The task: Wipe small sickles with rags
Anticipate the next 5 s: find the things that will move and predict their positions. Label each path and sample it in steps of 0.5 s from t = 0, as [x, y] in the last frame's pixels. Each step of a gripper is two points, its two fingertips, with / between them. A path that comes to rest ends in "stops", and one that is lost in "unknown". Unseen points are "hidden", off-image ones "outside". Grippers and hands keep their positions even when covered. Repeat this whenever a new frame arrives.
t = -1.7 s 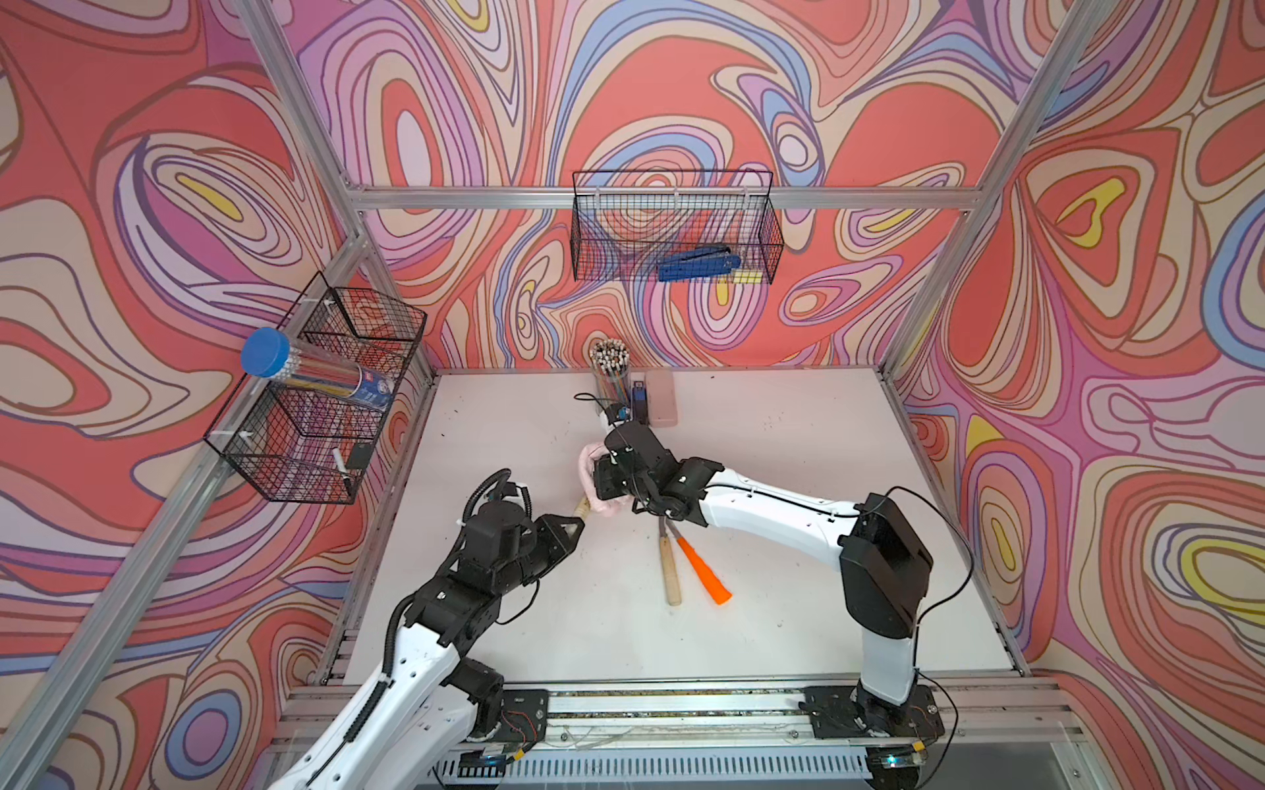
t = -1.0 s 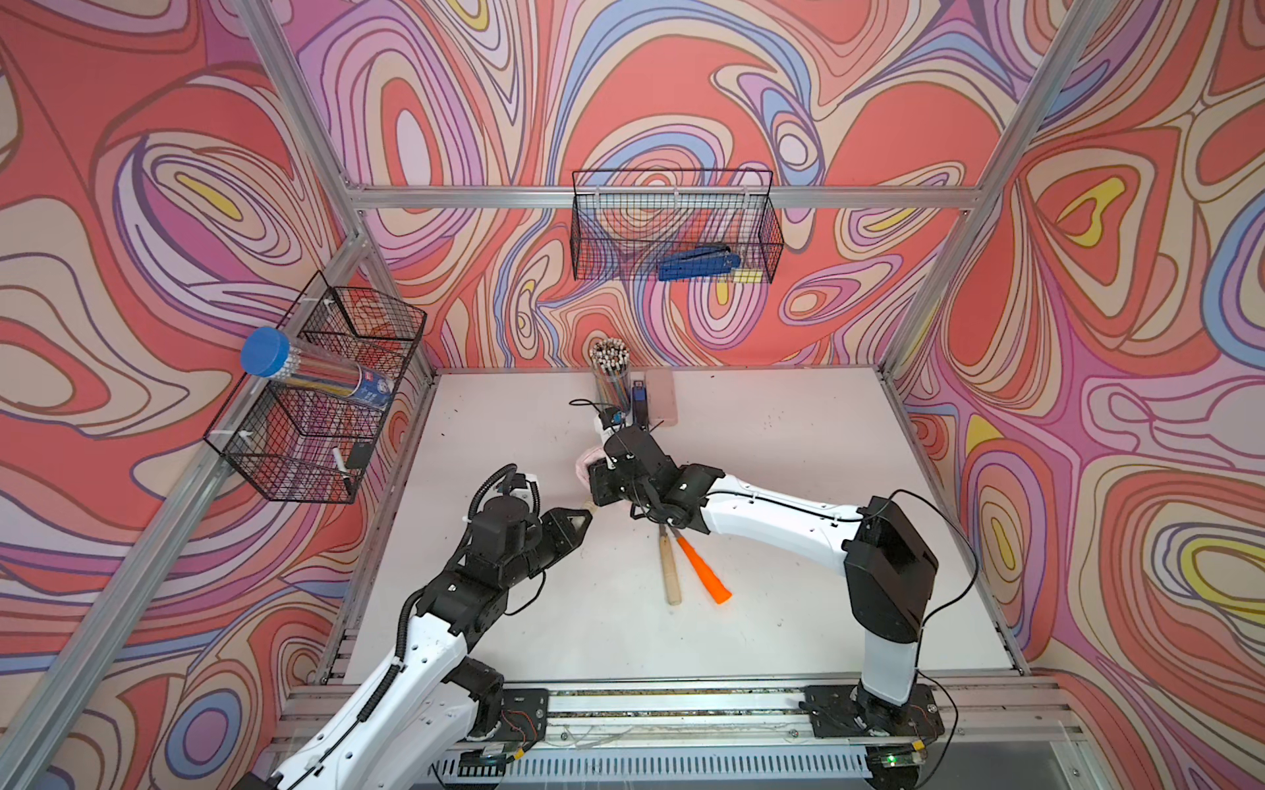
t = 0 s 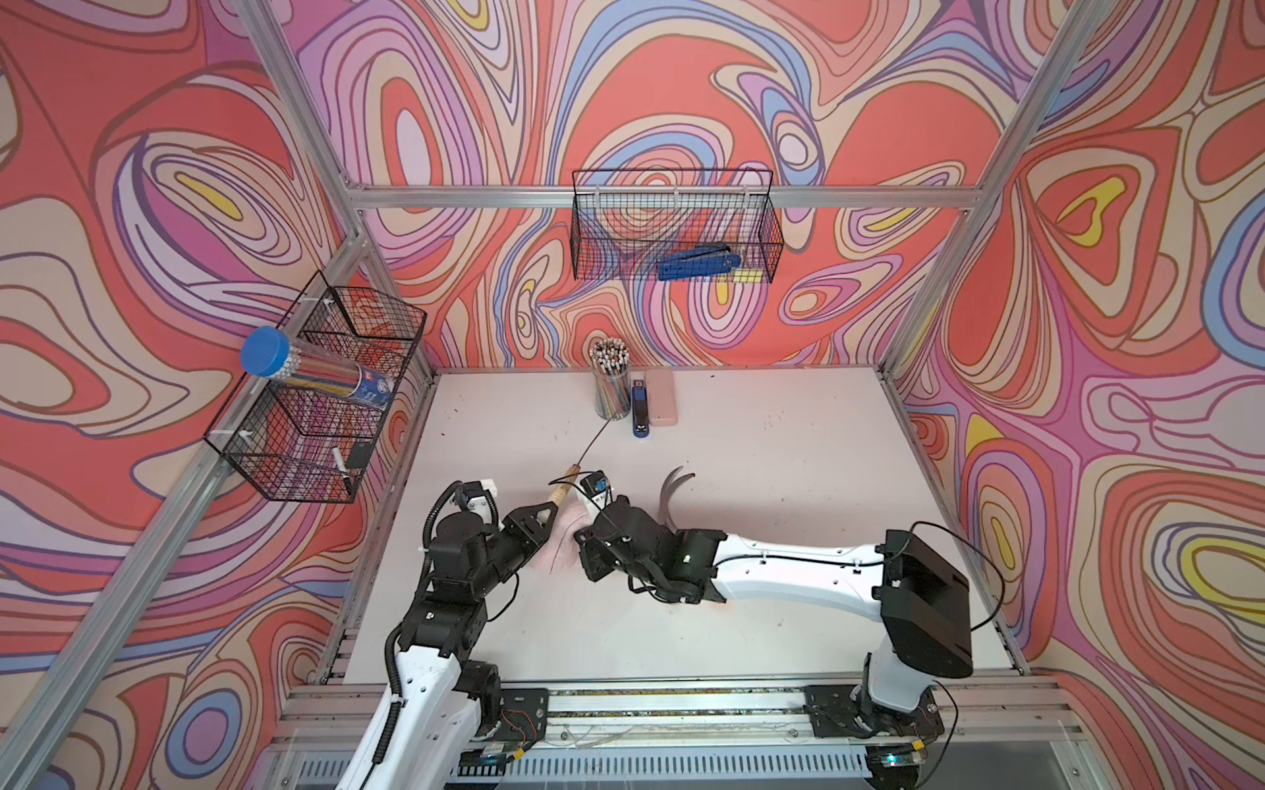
pink rag: [569, 533] [592, 518] [611, 506] hidden [599, 545] [589, 486] [589, 561] [606, 508] [607, 482] [618, 460] [630, 430]
robot's right gripper: [577, 534]/[581, 532] [558, 524]/[562, 522] [600, 470]/[604, 470] [548, 531]/[552, 529] [560, 531]/[564, 529] [601, 476]/[605, 475] [551, 537]/[555, 535] [591, 482]/[594, 481] [594, 462]/[597, 461] [622, 439]/[626, 438] [641, 409]/[645, 409]

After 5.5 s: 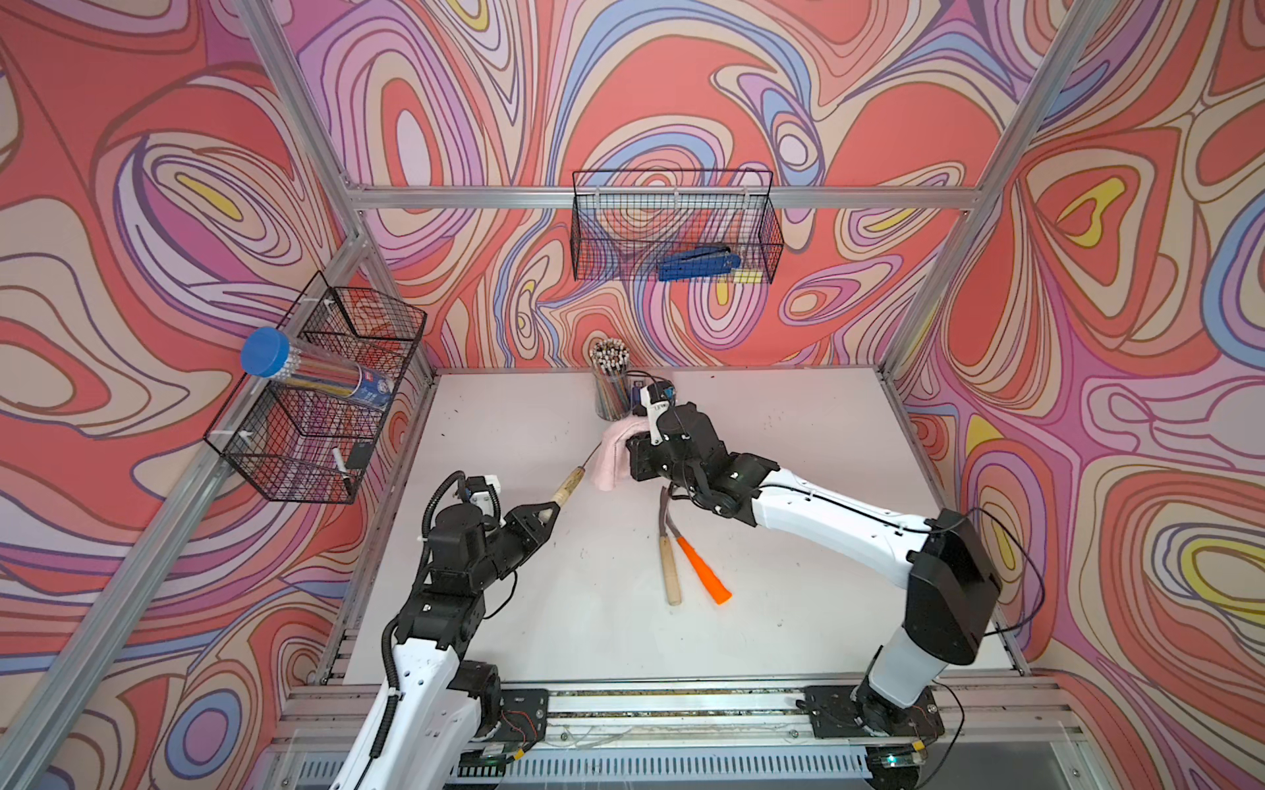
pink rag: [619, 452] [650, 424] [645, 426] [641, 425] [636, 430] [618, 448] [593, 471] [589, 476] [606, 447] [621, 425] [608, 458]
robot's right gripper: [630, 438]/[633, 438] [663, 412]/[667, 412] [655, 416]/[658, 416] [642, 410]/[645, 410] [645, 428]/[648, 428] [630, 423]/[633, 423] [591, 471]/[594, 470] [582, 478]/[585, 477] [612, 441]/[615, 441] [623, 408]/[626, 408] [605, 451]/[608, 451]

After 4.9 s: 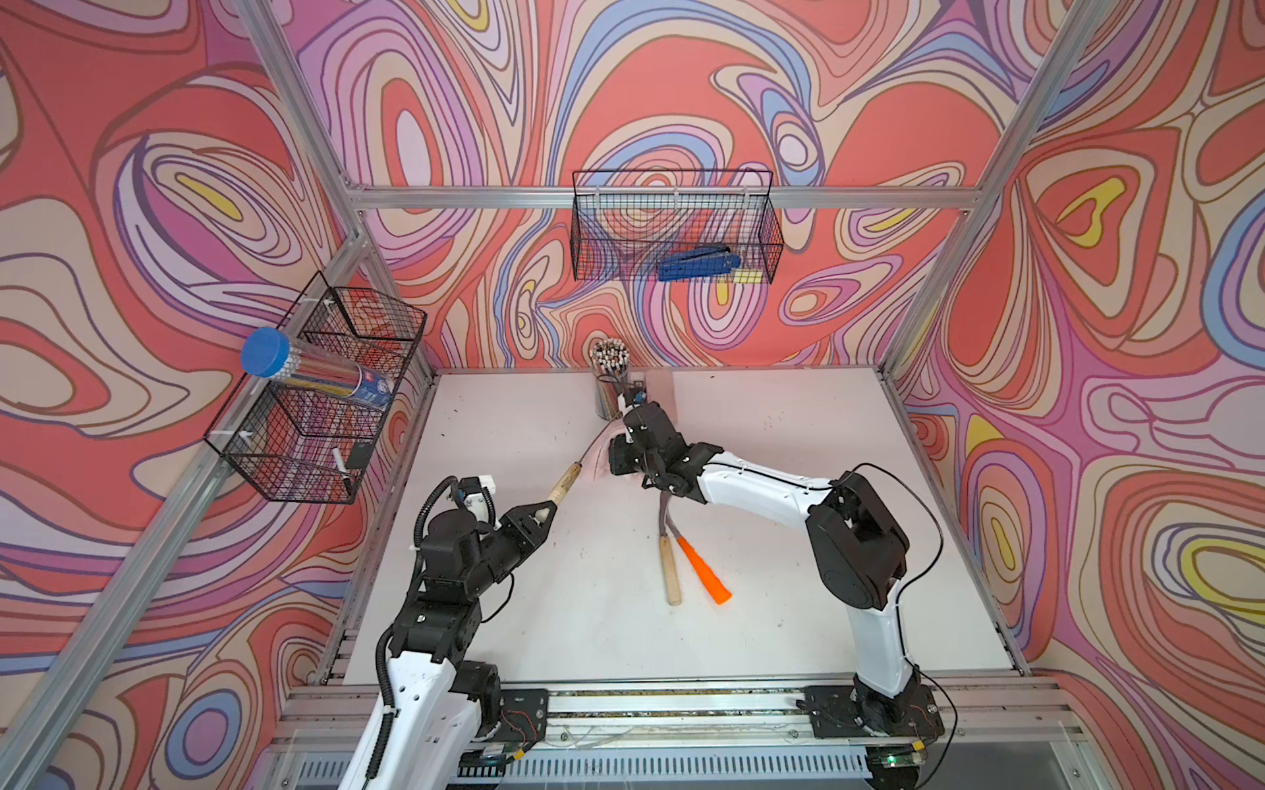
pink rag: [611, 454] [587, 482] [599, 458] [614, 427] [632, 419] [632, 415] [643, 430] [629, 417] [622, 421] [613, 434] [592, 460]
robot's right gripper: [612, 444]/[615, 443] [577, 468]/[580, 467] [600, 440]/[603, 440] [616, 408]/[620, 408] [636, 405]/[639, 405] [639, 400]/[642, 400] [668, 408]/[672, 409] [639, 403]/[642, 403] [630, 404]/[634, 404] [616, 425]/[619, 425] [575, 464]/[578, 464]

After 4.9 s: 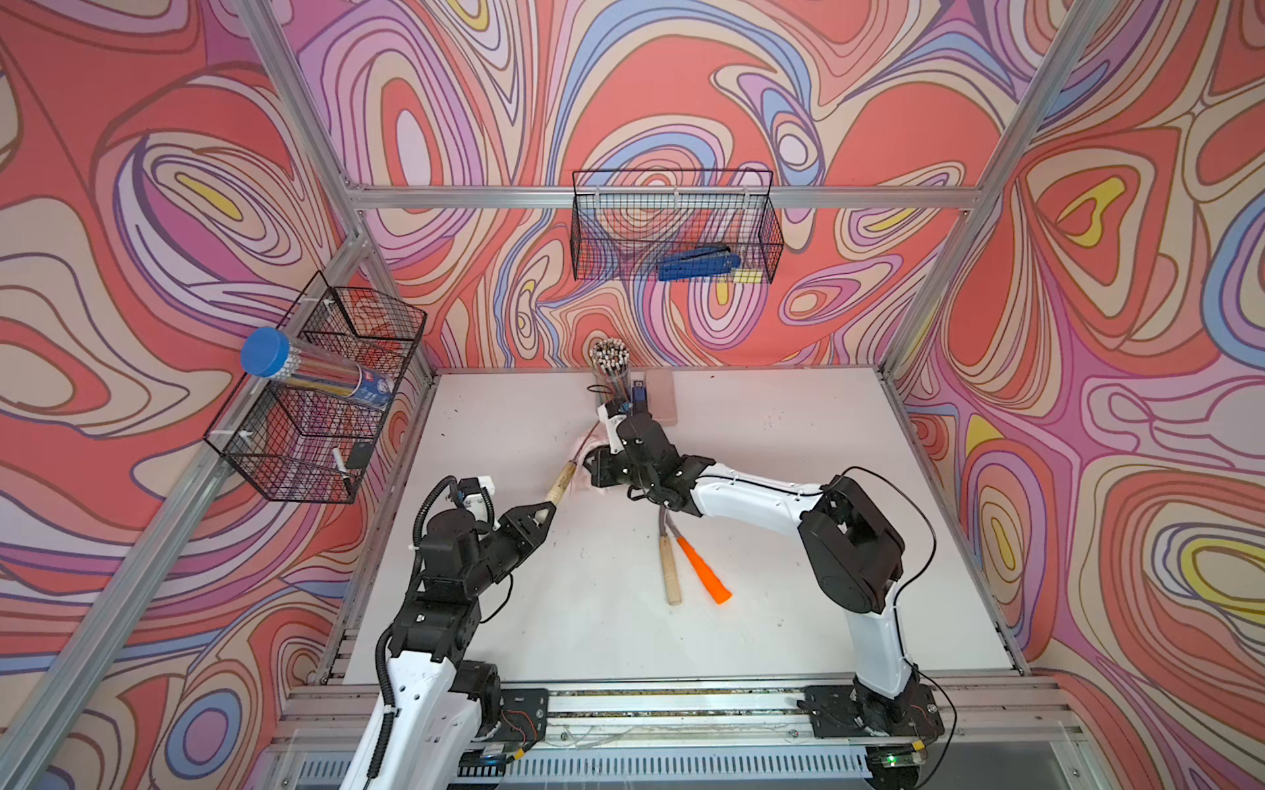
pink rag: [591, 460] [595, 460] [604, 441] [619, 416] [662, 392] [735, 374] [782, 421] [779, 438] stops
wooden-handled sickle: [575, 460] [574, 456] [572, 453] [572, 452] [568, 458] [554, 469] [540, 480] [543, 489] [551, 488] [558, 486] [561, 490]
robot's left gripper: [547, 513]/[553, 507] [547, 511]/[552, 505] [548, 511]/[553, 505] [548, 511]/[553, 505] [546, 511]/[552, 505] [534, 514]/[540, 508] [519, 527]/[527, 520] [534, 524]/[543, 519] [556, 534]/[566, 530] [556, 534]/[570, 527] [547, 534]/[582, 521]
robot's right gripper: [584, 457]/[587, 457] [571, 468]/[574, 467] [599, 420]/[602, 420] [611, 401]/[614, 401] [651, 368]/[655, 368] [754, 345]/[758, 345] [795, 430]/[799, 431] stops

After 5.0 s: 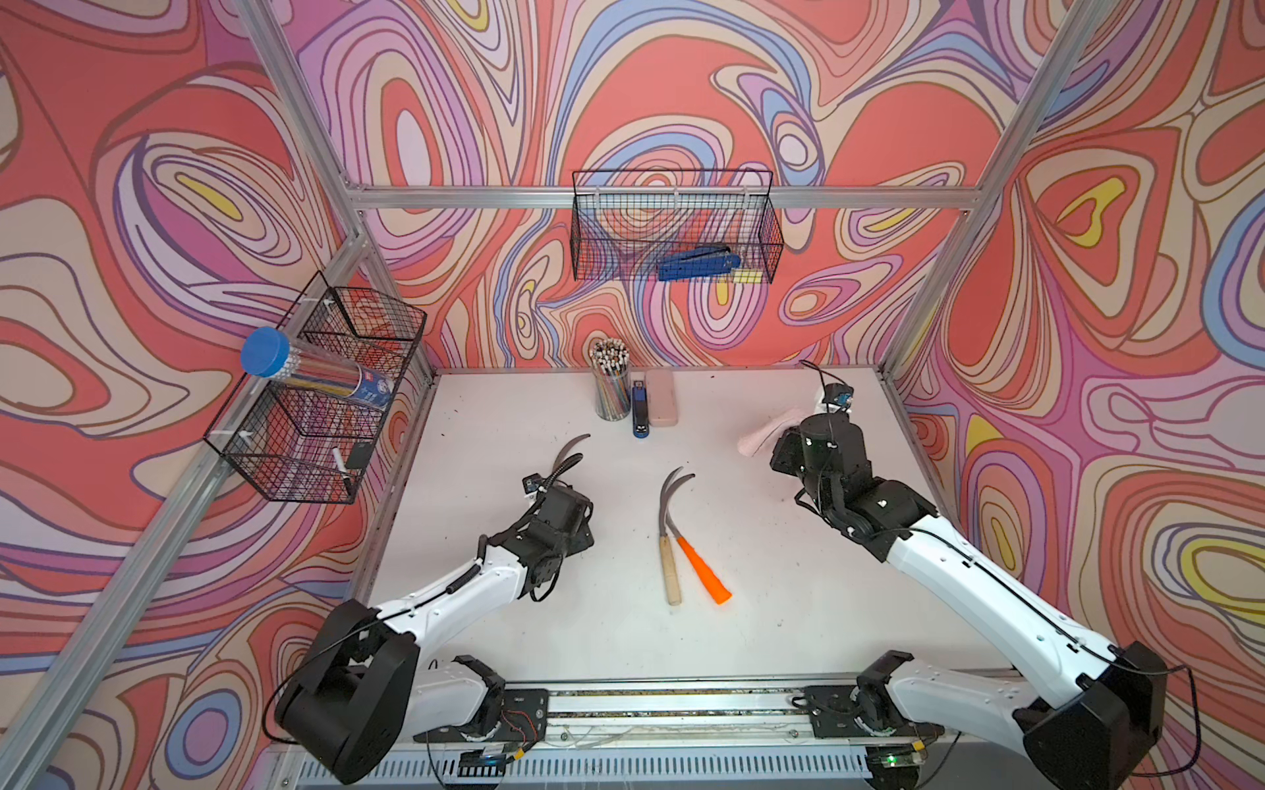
wooden-handled sickle: [670, 539] [670, 539] [670, 539] [670, 539] [672, 534] [673, 535] [674, 535] [674, 534] [674, 533] [673, 526] [672, 508]
robot's left gripper: [545, 537]/[579, 523] [606, 536]/[641, 534] [643, 588]/[678, 594] [656, 598]/[686, 604] [643, 595]/[664, 599] stops

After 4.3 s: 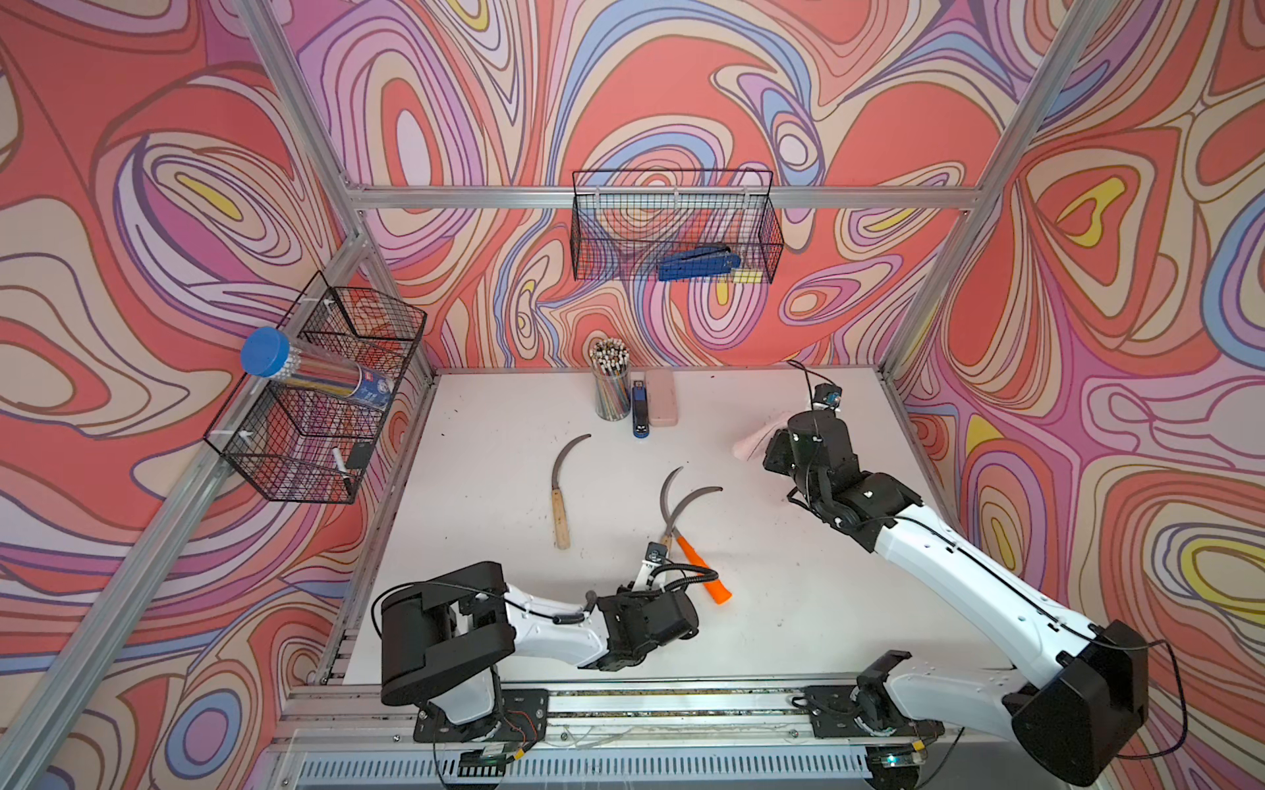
pink rag: [771, 442] [767, 442] [764, 442] [750, 441] [697, 435] [669, 453] [664, 457] [659, 478] [651, 510] stops
wooden-handled sickle: [674, 533] [673, 515] [671, 497] [669, 479] [661, 462] [657, 463] [651, 463] stops
robot's left gripper: [649, 588]/[665, 592] [650, 589]/[660, 592] [646, 589]/[656, 592] [638, 529]/[649, 532] [634, 511]/[645, 516] [625, 513]/[636, 518] [618, 515]/[629, 519] stops
robot's right gripper: [782, 433]/[787, 434] [782, 433]/[786, 434] [781, 434]/[785, 435] [761, 431]/[765, 431] [710, 431]/[714, 431] [654, 474]/[658, 473] [676, 471]/[679, 470] [635, 495]/[638, 493] [621, 507]/[624, 505] [647, 482]/[651, 481] [616, 513]/[619, 510]

